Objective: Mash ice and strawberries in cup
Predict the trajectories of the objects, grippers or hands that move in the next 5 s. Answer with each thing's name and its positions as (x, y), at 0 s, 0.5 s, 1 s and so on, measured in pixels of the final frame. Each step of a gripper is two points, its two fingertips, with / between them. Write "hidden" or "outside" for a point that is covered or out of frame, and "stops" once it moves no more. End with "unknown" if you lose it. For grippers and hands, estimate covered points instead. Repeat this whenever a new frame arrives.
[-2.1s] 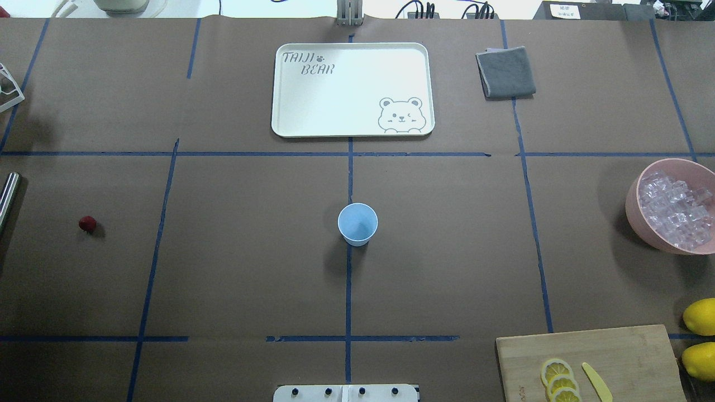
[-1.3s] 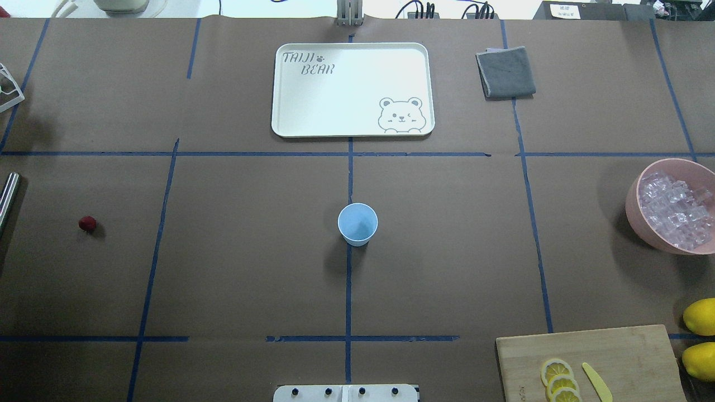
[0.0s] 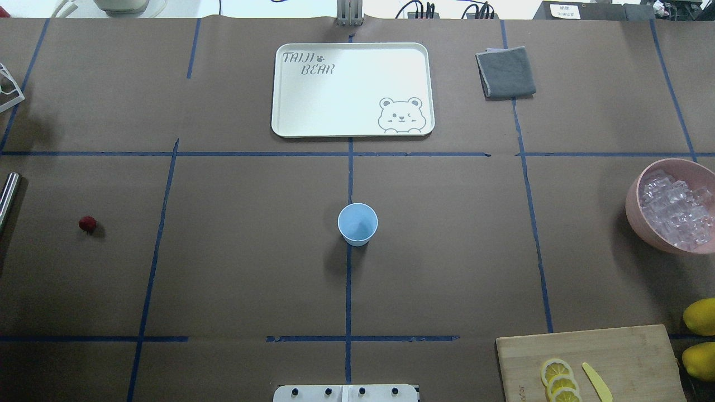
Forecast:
clear ice cube: (692, 221) (692, 221) (692, 221) (692, 221) (692, 221) (692, 221) (692, 221) (692, 221) (692, 221) (692, 220) (703, 209)
robot's right gripper: outside (714, 204)/outside (706, 214)/outside (697, 215)/outside (692, 219)/outside (685, 223)/(708, 214) (683, 222)/(705, 213) (682, 220)/(703, 211) (683, 218)/(703, 210) (688, 217)/(705, 210) (695, 212)/(704, 209)

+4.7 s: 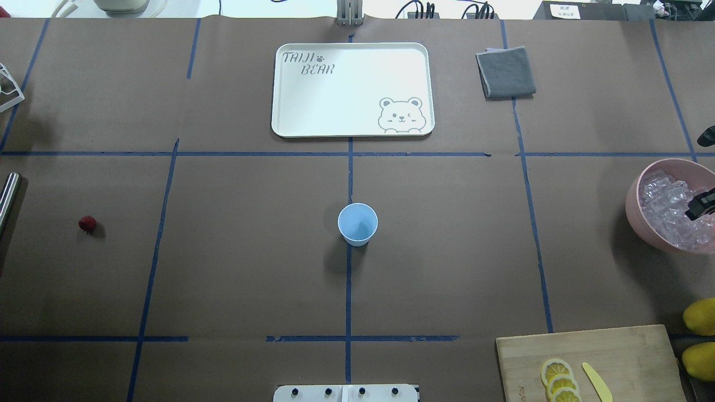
clear ice cube: (694, 219) (709, 203) (692, 171) (614, 150) (482, 165) (402, 190) (372, 209) (356, 222) (358, 226) stops
robot's right gripper: (689, 216)/(704, 210) (702, 204)/(711, 200) outside (607, 141)/(618, 139) (465, 158)/(477, 158) (371, 193)/(383, 194) (346, 211)/(357, 212) (347, 218)/(358, 218) (342, 218)/(366, 219) (334, 216)/(375, 218) (359, 192)/(406, 196)

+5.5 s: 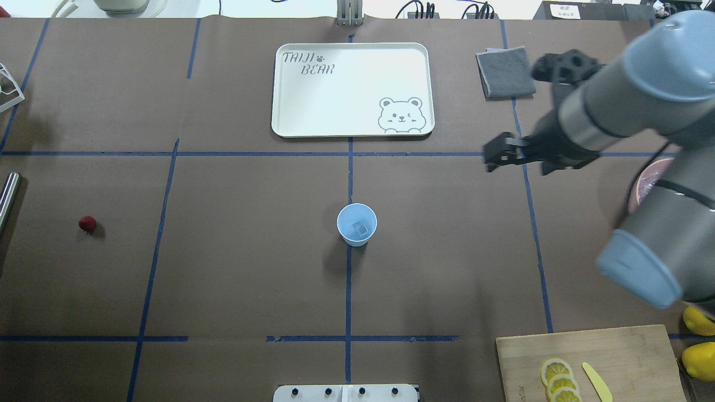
robot's right gripper: (486, 167)/(536, 170) (606, 184)/(656, 183) (655, 200)/(700, 199) (664, 203)/(709, 204) (659, 201)/(702, 203) (657, 201)/(697, 202) (659, 210)/(698, 212) (660, 215)/(695, 217) (659, 219)/(692, 220) (657, 222)/(690, 223) (657, 222)/(688, 224)

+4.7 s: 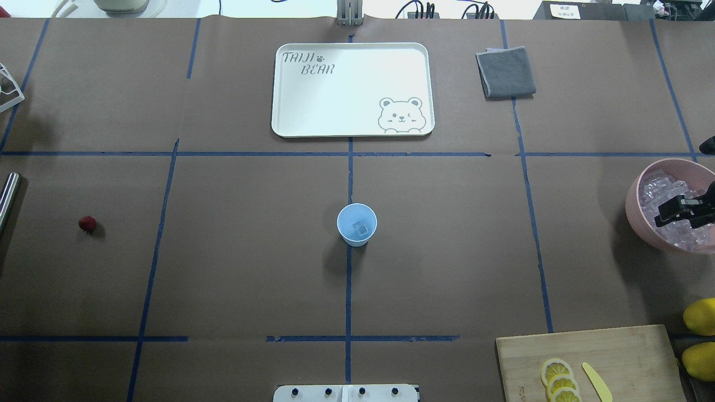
clear ice cube: (678, 229) (678, 229) (678, 229) (682, 220) (658, 192) (550, 173) (433, 205) (385, 222) (362, 230) (356, 228) (355, 229)
robot's right gripper: (657, 222)/(690, 224) (657, 222)/(685, 223) (669, 226)/(680, 226) (678, 218)/(689, 218) (649, 188)/(660, 187) (543, 166)/(554, 166) (418, 204)/(431, 204) (366, 227)/(379, 227) (357, 227)/(369, 227) (350, 225)/(362, 224) (348, 225)/(365, 224)

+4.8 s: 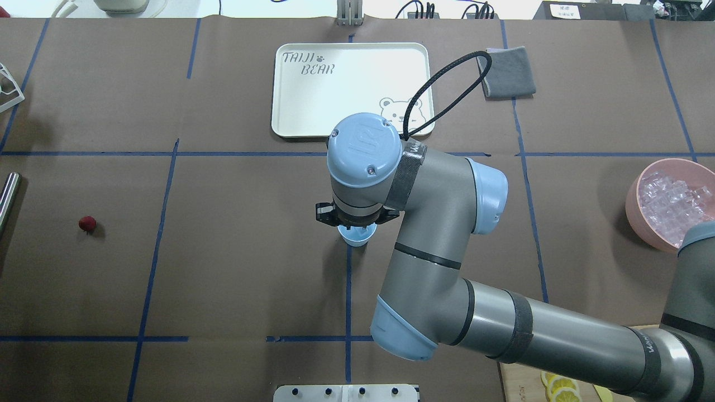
robot's right gripper: (350, 225)/(362, 224) (342, 225)/(371, 223) (333, 223)/(379, 220) (361, 193)/(411, 193) (489, 163)/(541, 161) (638, 160)/(692, 149) (667, 172)/outside (674, 188)/outside (667, 192)/(710, 188) (663, 190)/(705, 185) (663, 193)/(700, 188)

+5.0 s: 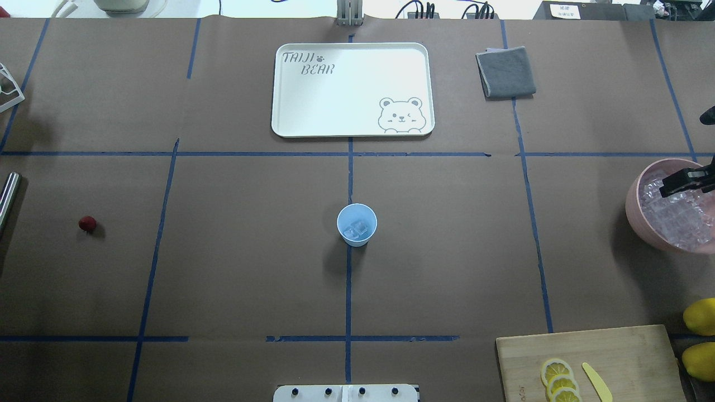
clear ice cube: (680, 207) (680, 207) (680, 207) (680, 207) (680, 207) (680, 207) (681, 202) (643, 169) (574, 150) (451, 179) (380, 224)
robot's right gripper: (663, 193)/(700, 188) (665, 196)/(696, 192) (667, 199)/(696, 195) (666, 203)/(694, 199) (666, 203)/(694, 200) (669, 204)/(688, 201) (673, 201)/(683, 200) (670, 176)/(681, 175) (567, 143)/(578, 142) (443, 177)/(455, 177) (373, 222)/(384, 222)

